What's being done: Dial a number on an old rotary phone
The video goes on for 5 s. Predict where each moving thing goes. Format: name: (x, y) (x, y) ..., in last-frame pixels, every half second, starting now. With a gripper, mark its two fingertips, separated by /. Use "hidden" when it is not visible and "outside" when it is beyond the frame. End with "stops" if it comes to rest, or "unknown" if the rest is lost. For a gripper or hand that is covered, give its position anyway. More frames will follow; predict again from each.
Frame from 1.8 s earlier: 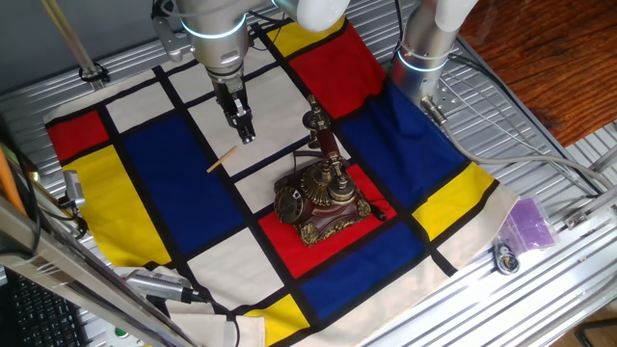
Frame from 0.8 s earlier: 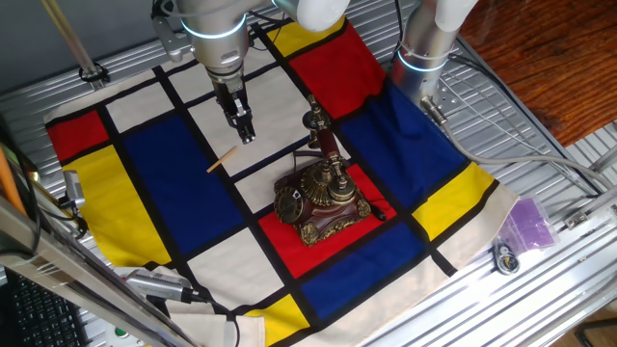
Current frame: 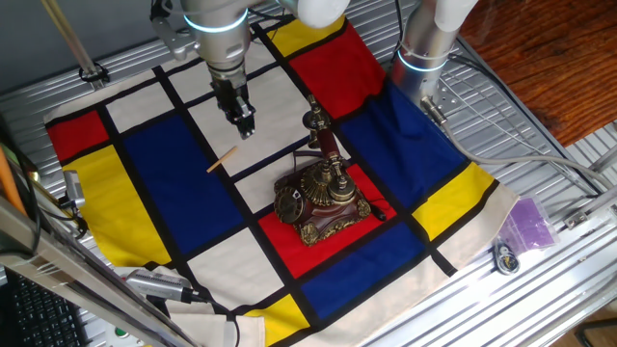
gripper: (245, 136)/(230, 118) (240, 130)/(235, 127) (234, 133)/(234, 133) (218, 144)/(218, 144) (210, 141)/(210, 141) (209, 146)/(209, 146) (208, 150)/(208, 150) (209, 149)/(209, 149) (209, 149)/(209, 149) (209, 150)/(209, 150) (209, 157)/(203, 153)

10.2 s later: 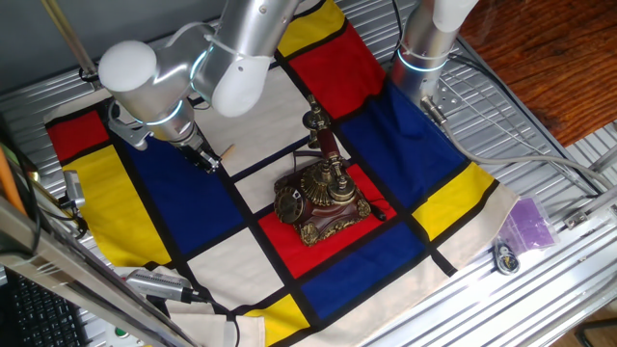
small wooden stick: (221, 158) (220, 156) (219, 157) (222, 161) (227, 165) (228, 170) (227, 175) (227, 173) (227, 173) (235, 175) (266, 178)
gripper: (210, 169)/(209, 168) (209, 167)/(207, 166) (207, 166)/(206, 165) (207, 168)/(206, 166) (211, 172)/(209, 170) (213, 177)/(212, 175) (212, 180)/(210, 178) (211, 181)/(209, 179) (211, 182)/(210, 180) (219, 182)/(217, 180) (249, 185)/(248, 183)

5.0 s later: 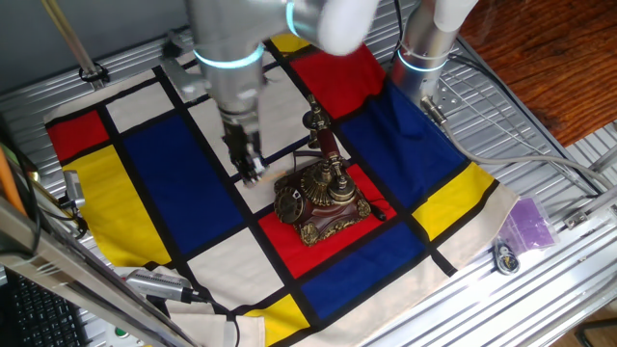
small wooden stick: (266, 178) (271, 191) (273, 194) (275, 197) (277, 199) (278, 201) stops
gripper: (251, 186)/(249, 184) (256, 197)/(254, 195) (258, 199)/(256, 197) (259, 205)/(258, 203) (260, 206)/(259, 203) (263, 207)/(262, 205) stops

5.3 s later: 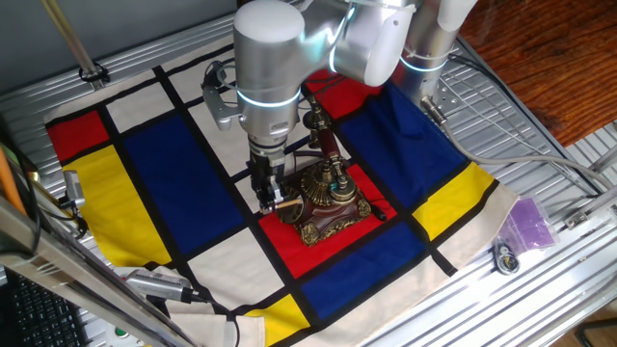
small wooden stick: (281, 205) (282, 207) (282, 209) (282, 211) (281, 213) (280, 214) (280, 214) (280, 214) (278, 216) (276, 217) (269, 211)
gripper: (267, 211)/(266, 209) (267, 212)/(266, 210) (267, 214)/(266, 212) (266, 216)/(265, 214) (265, 218)/(264, 216) (264, 219)/(263, 217) (264, 220)/(262, 218) (264, 220)/(263, 218) (262, 222)/(261, 220) (261, 224)/(260, 222) (257, 217)/(256, 215)

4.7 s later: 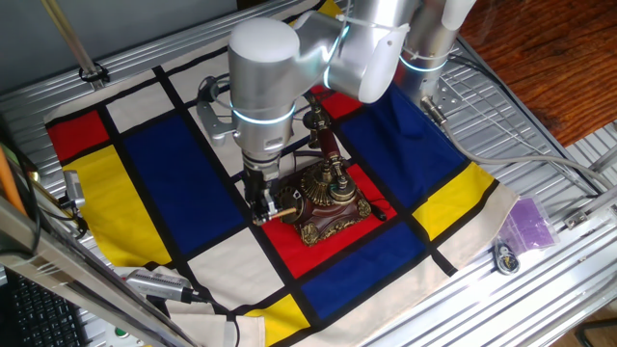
small wooden stick: (275, 216) (264, 207) (249, 196) (233, 186) (225, 183) (224, 184) (224, 185) stops
gripper: (260, 222)/(259, 220) (254, 214)/(253, 212) (239, 205)/(237, 203) (224, 195)/(221, 193) (218, 193)/(216, 192) (217, 195)/(215, 194) (218, 196)/(216, 195) (219, 199)/(217, 198) (219, 200)/(216, 199) (222, 199)/(215, 197) (224, 197)/(217, 195)

